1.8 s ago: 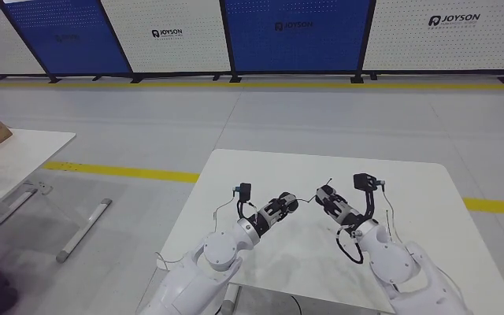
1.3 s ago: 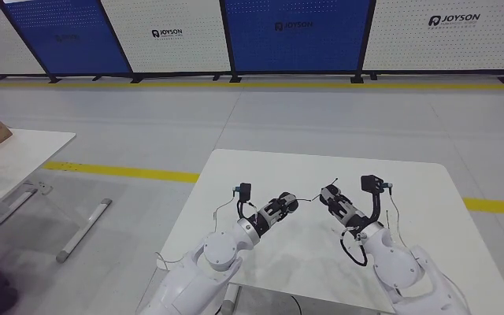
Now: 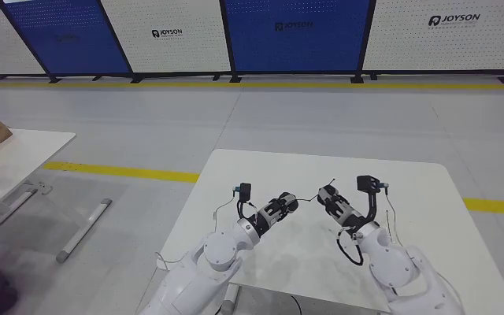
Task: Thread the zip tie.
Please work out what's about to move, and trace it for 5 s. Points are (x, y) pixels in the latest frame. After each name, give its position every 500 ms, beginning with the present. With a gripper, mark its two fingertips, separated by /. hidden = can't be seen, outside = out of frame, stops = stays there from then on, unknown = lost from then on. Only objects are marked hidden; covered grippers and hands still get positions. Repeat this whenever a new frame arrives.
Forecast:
black zip tie: (294, 199) (294, 199) (294, 199) (293, 199) (293, 199) (293, 201) (290, 204) (288, 206) (286, 204) (285, 203) (281, 200)
robot's left gripper: (296, 194)/(296, 194) (296, 194)/(296, 194) (296, 194)/(296, 194) (296, 194)/(296, 194) (296, 194)/(296, 194) (296, 194)/(296, 194) (296, 196)/(296, 195) (291, 200)/(292, 200) (287, 199)/(287, 199) (286, 199)/(286, 198) (283, 194)/(283, 193)

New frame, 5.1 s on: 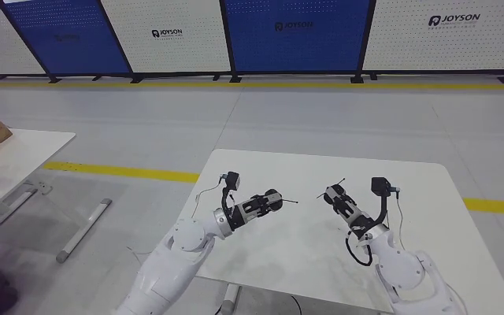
black zip tie: (331, 189) (321, 191) (321, 191) (315, 193) (314, 193) stops
robot's right gripper: (326, 188)/(326, 188) (317, 190)/(317, 190) (317, 190)/(317, 190) (309, 192)/(309, 192) (313, 191)/(313, 191) (309, 190)/(309, 190) (304, 192)/(305, 192) stops

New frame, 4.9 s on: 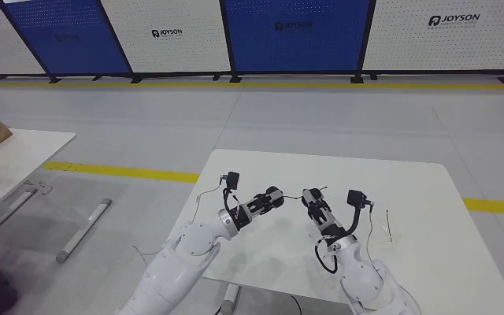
black zip tie: (311, 193) (310, 194) (310, 195) (310, 195) (314, 193) (315, 193) (311, 193) (308, 194) (306, 194) (302, 194) (297, 196)
robot's left gripper: (284, 190)/(284, 190) (285, 191)/(285, 191) (286, 193)/(286, 193) (286, 195)/(287, 194) (278, 200)/(288, 191) (281, 204)/(298, 197) (291, 199)/(299, 195) (291, 193)/(293, 192) stops
robot's right gripper: (303, 190)/(307, 191) (303, 191)/(304, 191) (302, 192)/(303, 192) (304, 191)/(304, 191) (308, 190)/(308, 190) (309, 188)/(310, 188) (306, 189)/(307, 189) (303, 190)/(303, 190) (301, 190)/(301, 190) (297, 190)/(299, 191) (301, 189)/(319, 197)

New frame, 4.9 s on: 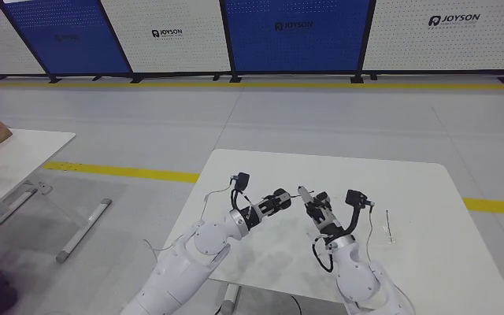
robot's right gripper: (299, 188)/(316, 196) (304, 191)/(312, 193) (305, 193)/(305, 193) (302, 192)/(307, 193) (298, 194)/(318, 199) (307, 193)/(307, 193) (303, 195)/(303, 195) (305, 195)/(305, 195) stops

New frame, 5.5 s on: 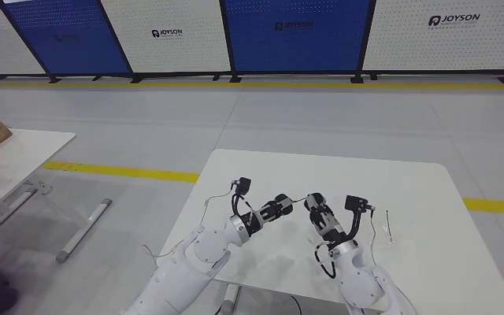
robot's right gripper: (307, 195)/(308, 195) (310, 197)/(329, 205) (308, 199)/(335, 205) (303, 205)/(336, 203) (306, 203)/(331, 203) (303, 199)/(318, 199) (306, 196)/(315, 196) (309, 196)/(310, 196) stops

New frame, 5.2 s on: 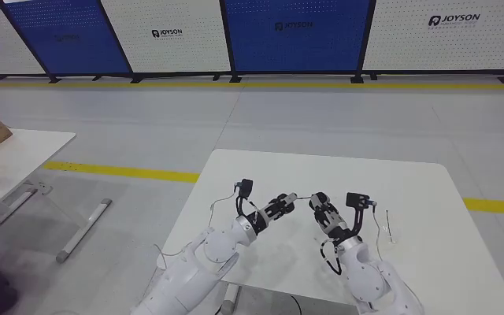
robot's right gripper: (312, 195)/(312, 195) (313, 195)/(314, 195) (308, 198)/(311, 198) (304, 206)/(336, 206) (299, 211)/(334, 203) (299, 209)/(331, 204) (299, 204)/(317, 201) (299, 203)/(312, 200) (299, 201)/(307, 200) (304, 201)/(304, 201) (302, 203)/(302, 203)

